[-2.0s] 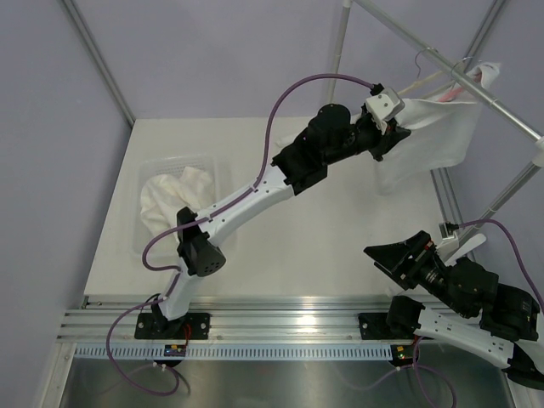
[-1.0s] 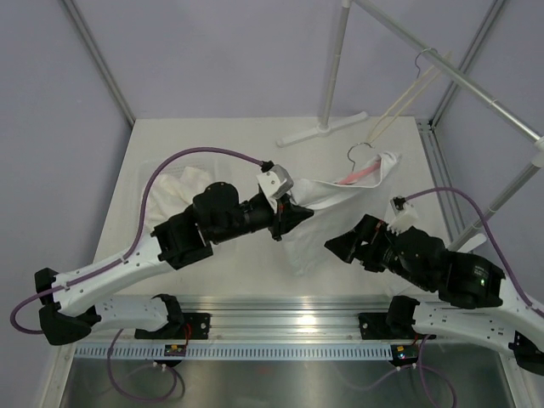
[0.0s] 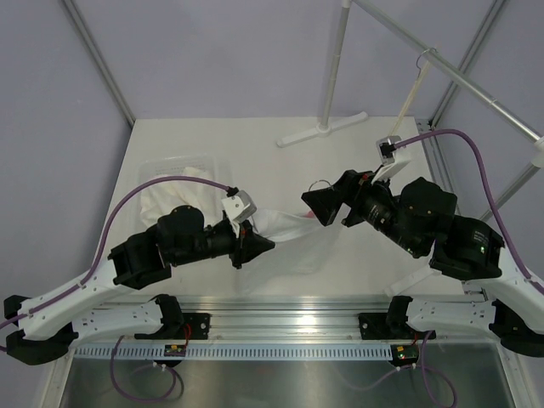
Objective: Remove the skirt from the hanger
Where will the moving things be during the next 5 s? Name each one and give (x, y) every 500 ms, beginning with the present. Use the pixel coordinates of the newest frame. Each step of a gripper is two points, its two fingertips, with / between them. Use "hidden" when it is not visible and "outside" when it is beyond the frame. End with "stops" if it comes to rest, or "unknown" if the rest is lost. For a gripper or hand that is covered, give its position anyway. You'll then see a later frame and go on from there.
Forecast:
white skirt: (289, 245) (293, 254) (291, 251) (296, 252) (305, 251) (308, 246) (312, 241) (312, 237) (316, 231) (316, 211) (343, 239)
pink hanger: (304, 219) (309, 226) (308, 226) (313, 226) (325, 225) (336, 226) (346, 226) (361, 229) (386, 236) (398, 245) (368, 239)
robot's left gripper: (273, 241)/(275, 244) (275, 247)/(276, 250) (275, 246)/(276, 249) (277, 247)/(278, 250) (265, 228)/(278, 259) (247, 224)/(261, 258) (255, 240)/(267, 262) (243, 234)/(243, 235) (238, 235)/(238, 236) (250, 233)/(264, 248) (244, 221)/(268, 244)
robot's right gripper: (306, 193)/(332, 188) (319, 200)/(343, 196) (303, 211)/(325, 208) (316, 213)/(316, 213) (329, 209)/(329, 209) (334, 210)/(334, 210) (343, 203)/(343, 203) (357, 207)/(357, 207) (391, 207)/(391, 207) (391, 200)/(391, 200) (363, 205)/(363, 205)

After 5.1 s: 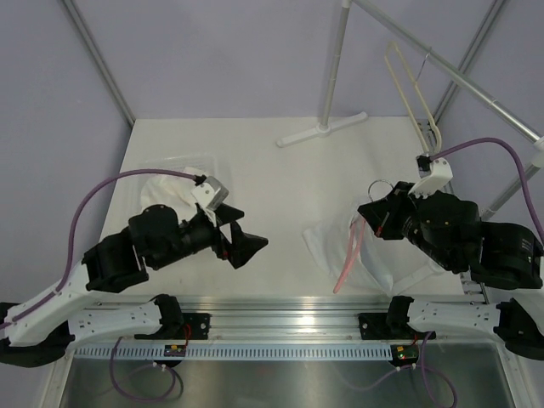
white skirt: (350, 247) (348, 248) (348, 245) (343, 243) (333, 237) (325, 231) (318, 232) (317, 236) (347, 247) (367, 255) (367, 255)
pink hanger: (360, 238) (333, 233) (321, 227) (309, 223) (299, 219) (290, 214) (278, 217) (265, 221) (258, 219) (258, 220) (266, 226)
robot's left gripper: (244, 214)/(267, 239) (261, 199)/(278, 228) (275, 217)/(290, 246) (279, 243)/(287, 256) (266, 239)/(267, 240) (254, 239)/(255, 240) (239, 245)/(239, 246) (226, 249)/(226, 250) (216, 253)/(216, 254) (221, 247)/(222, 248) (234, 251)/(235, 252)
robot's right gripper: (361, 207)/(361, 207) (333, 209)/(333, 209) (318, 204)/(318, 204) (315, 196)/(315, 196) (314, 212)/(346, 209) (330, 221)/(359, 218) (318, 218)/(343, 215) (322, 215)/(322, 215) (368, 201)/(368, 201) (311, 201)/(344, 195) (266, 196)/(290, 181)

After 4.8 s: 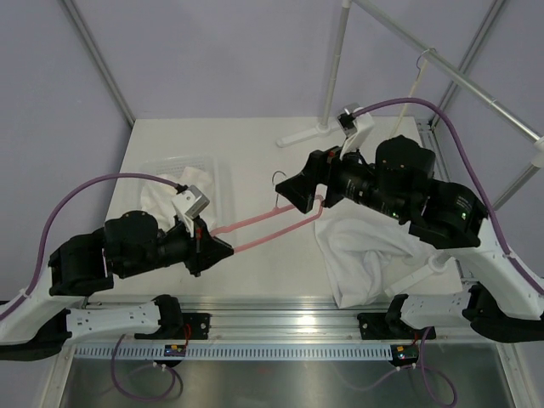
pink hanger: (267, 224) (264, 229) (262, 234) (267, 243) (270, 257) (269, 278) (262, 254) (242, 250) (244, 224) (279, 192) (357, 179)
robot's left gripper: (233, 249)/(234, 250) (230, 254)/(231, 255) (227, 258)/(228, 258) (223, 267)/(224, 268) (219, 278)/(219, 279) (209, 295)/(209, 297) (207, 277)/(207, 279) (192, 275)/(192, 277) (197, 249)/(197, 250) (237, 211)/(237, 212) (322, 192)/(323, 193)
robot's right gripper: (279, 186)/(306, 172) (262, 198)/(285, 184) (262, 195)/(287, 181) (264, 204)/(282, 191) (272, 215)/(272, 215) (271, 247)/(275, 222) (320, 217)/(341, 198) (320, 239)/(335, 234) (346, 247)/(361, 237) (320, 276)/(320, 276) (296, 280)/(296, 280)

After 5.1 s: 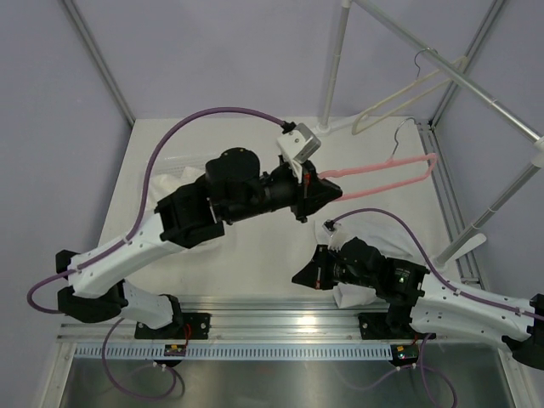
white skirt: (367, 255) (367, 255) (367, 255) (367, 255) (367, 255) (367, 255) (367, 255) (365, 254) (313, 205) (197, 103) (175, 157)
pink hanger: (379, 175) (440, 160) (474, 157) (489, 160) (482, 166) (483, 162) (484, 160) (479, 160) (468, 154) (475, 157) (476, 156)
robot's left gripper: (341, 190)/(342, 191) (404, 165)/(405, 166) (439, 175)/(439, 176) (415, 160)/(443, 181) (233, 140)/(260, 164) (275, 234)/(300, 251) (319, 223)/(344, 239) (330, 234)/(337, 238) (297, 193)/(297, 194) (172, 73)/(173, 73) (148, 119)/(149, 119)
robot's right gripper: (294, 279)/(294, 279) (294, 282)/(294, 282) (297, 282)/(297, 282) (297, 282)/(297, 282) (309, 277)/(309, 277) (364, 247)/(364, 247) (363, 254)/(363, 254) (365, 258)/(365, 258) (358, 260)/(358, 260) (344, 259)/(344, 259) (345, 261)/(345, 261)

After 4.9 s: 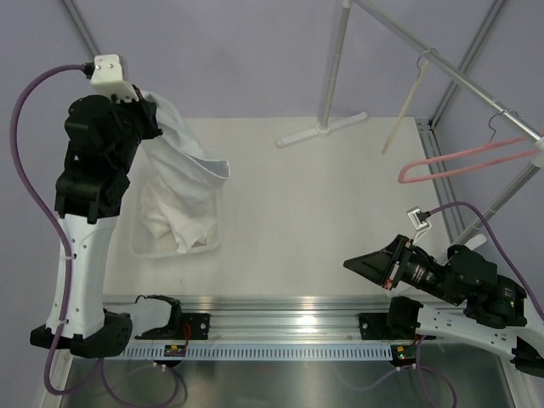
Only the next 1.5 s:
white skirt: (182, 153) (157, 170) (179, 205) (184, 211)
robot's left gripper: (151, 103)/(152, 103) (139, 127)/(140, 127) (180, 201)/(181, 201) (179, 214)/(201, 196)

